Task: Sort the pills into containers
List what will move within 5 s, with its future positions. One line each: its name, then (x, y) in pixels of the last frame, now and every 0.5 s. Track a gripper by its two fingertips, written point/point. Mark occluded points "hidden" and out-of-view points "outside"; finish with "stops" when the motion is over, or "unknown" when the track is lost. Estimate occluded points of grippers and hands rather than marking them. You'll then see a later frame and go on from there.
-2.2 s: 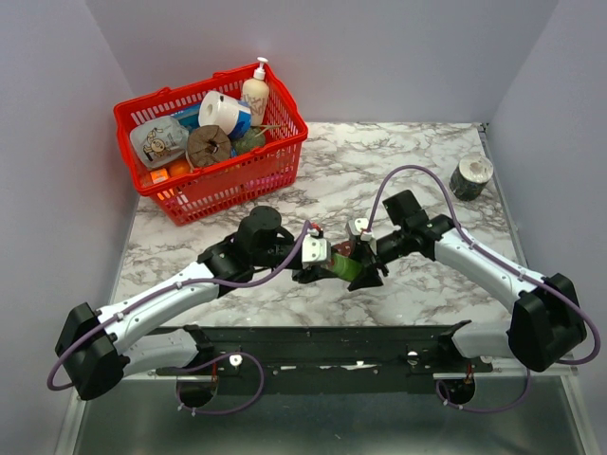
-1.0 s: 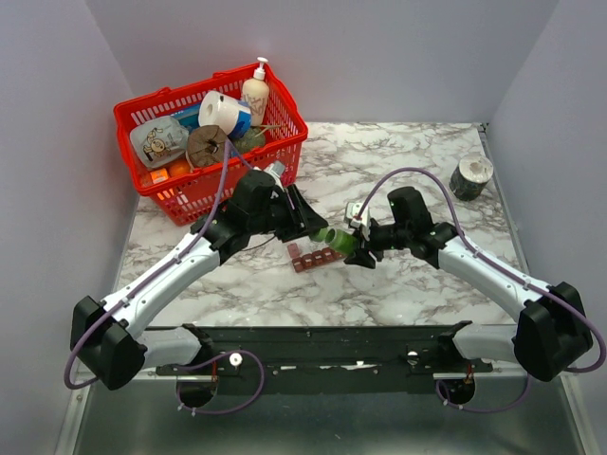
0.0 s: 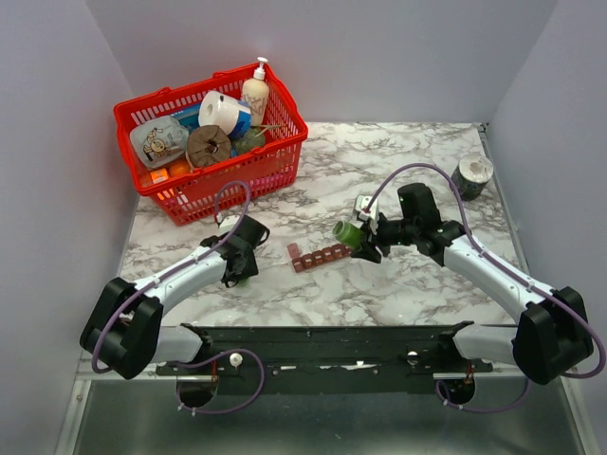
green pill bottle: (349, 234) (349, 242) (349, 252) (366, 214) (402, 127) (412, 101) (413, 99) (392, 152) (372, 163) (379, 126) (362, 152)
robot's left gripper: (232, 275)/(248, 271) (229, 267)/(258, 260) (298, 241)/(314, 253) (330, 236)/(348, 253) (281, 194)/(310, 213) (272, 201)/(302, 218) (270, 202)/(301, 220) (264, 206)/(295, 223) (259, 207)/(291, 226) (256, 209)/(288, 228) (242, 208)/(276, 225)
robot's right gripper: (351, 253)/(355, 236) (350, 258)/(352, 240) (351, 273)/(349, 255) (350, 275)/(348, 257) (376, 178)/(383, 162) (386, 125)/(380, 106) (370, 148)/(359, 123) (376, 147)/(372, 120) (354, 179)/(349, 159) (363, 144)/(356, 122) (343, 186)/(345, 165)

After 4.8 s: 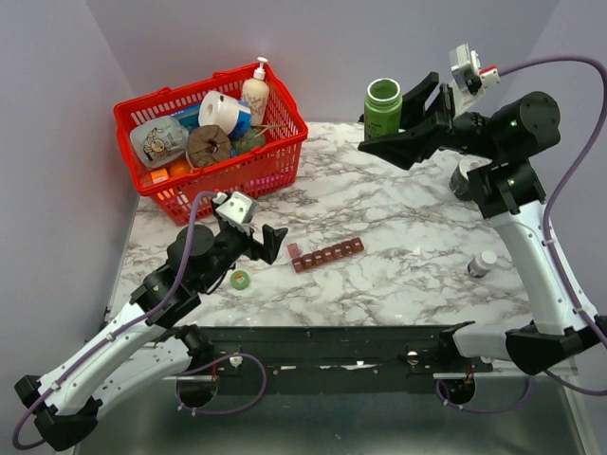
green pill bottle: (382, 111) (338, 201) (319, 239) (315, 248) hidden hidden hidden hidden hidden hidden hidden
robot's left gripper: (254, 209)/(286, 228) (221, 207)/(258, 217) (195, 217)/(232, 221) (181, 218)/(217, 216) (168, 220)/(204, 214) stops
robot's right gripper: (358, 141)/(359, 116) (335, 228)/(335, 208) (324, 255)/(322, 237) (328, 261)/(327, 243) (329, 264)/(327, 247) (332, 263)/(329, 246) (332, 265)/(328, 248) (334, 264)/(330, 247) stops

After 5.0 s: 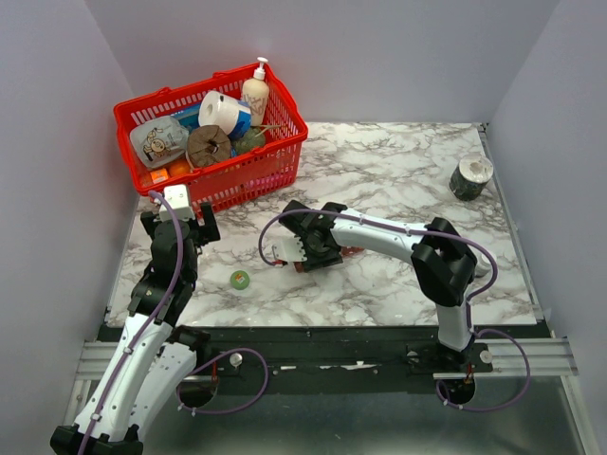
robot's left gripper: (168, 219)/(205, 213) (168, 219)/(205, 212) (168, 219)/(205, 212) (168, 219)/(205, 212) (168, 219)/(204, 212) (167, 219)/(204, 212) (168, 219)/(205, 212) (169, 219)/(206, 213) (170, 219)/(207, 213) (173, 218)/(210, 213) (192, 216)/(227, 213)
robot's right gripper: (334, 260)/(329, 242) (334, 259)/(329, 242) (334, 258)/(329, 241) (334, 258)/(328, 241) (334, 258)/(328, 240) (333, 258)/(327, 240) (331, 260)/(326, 243) (332, 262)/(327, 244) (332, 263)/(329, 245) (329, 260)/(326, 242) (317, 249)/(317, 229)

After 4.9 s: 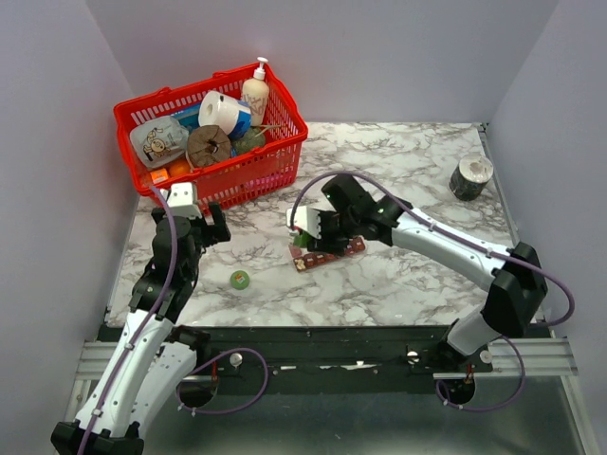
green pill bottle: (308, 236) (309, 209) (326, 209) (326, 219) (325, 224) (325, 224) (326, 237) (329, 232) stops
green bottle cap: (240, 280) (240, 280) (240, 280) (240, 280) (240, 280) (240, 280) (268, 256) (294, 240) (308, 229) (311, 224) (314, 224)
robot's left gripper: (186, 216)/(221, 213) (212, 220)/(244, 217) (221, 237)/(251, 233) (226, 271)/(255, 264) (226, 280)/(251, 272) (231, 281)/(247, 276) (257, 253)/(272, 252) (299, 231)/(308, 229) (304, 220)/(312, 217) (306, 221)/(318, 218) (309, 221)/(323, 218)
robot's right gripper: (319, 251)/(318, 232) (310, 238)/(308, 217) (320, 237)/(306, 215) (321, 246)/(311, 225) (322, 249)/(313, 228) (322, 248)/(314, 227) (323, 255)/(318, 234) (325, 250)/(323, 230) (327, 243)/(327, 223) stops

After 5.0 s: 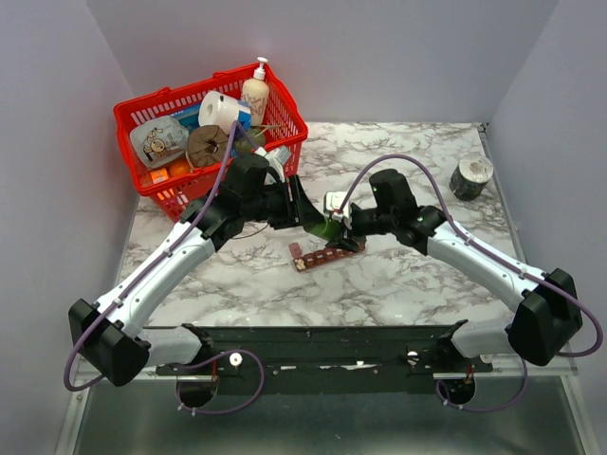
robot's left gripper: (309, 221)/(323, 218) (310, 220)/(326, 219) (314, 227)/(328, 227) (316, 227)/(327, 236) (317, 227)/(326, 238) (298, 218)/(319, 232) (292, 216)/(314, 220) (302, 217)/(325, 217) (298, 215)/(322, 217) (306, 220)/(323, 221) (308, 222)/(323, 228)
robot's right gripper: (326, 245)/(326, 225) (328, 244)/(329, 224) (329, 254)/(330, 235) (326, 262)/(326, 244) (326, 263)/(325, 246) (320, 254)/(319, 235) stops

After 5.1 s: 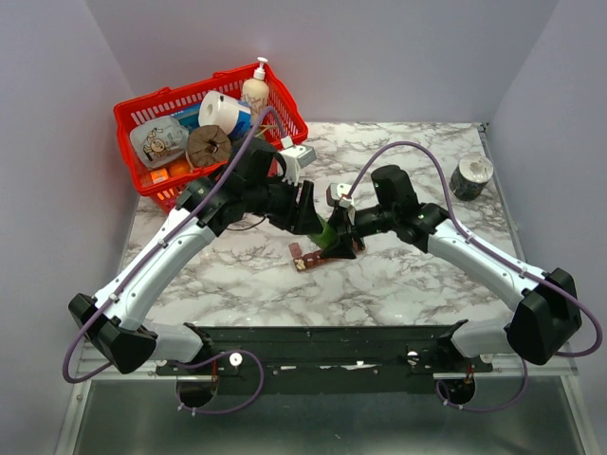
robot's left gripper: (309, 222)/(323, 230) (309, 228)/(315, 244) (303, 228)/(317, 254) (284, 217)/(311, 226) (296, 222)/(323, 221) (307, 223)/(323, 223) (315, 226)/(326, 235) (313, 224)/(329, 245) (290, 220)/(317, 227) (298, 222)/(326, 224) (307, 224)/(323, 227)

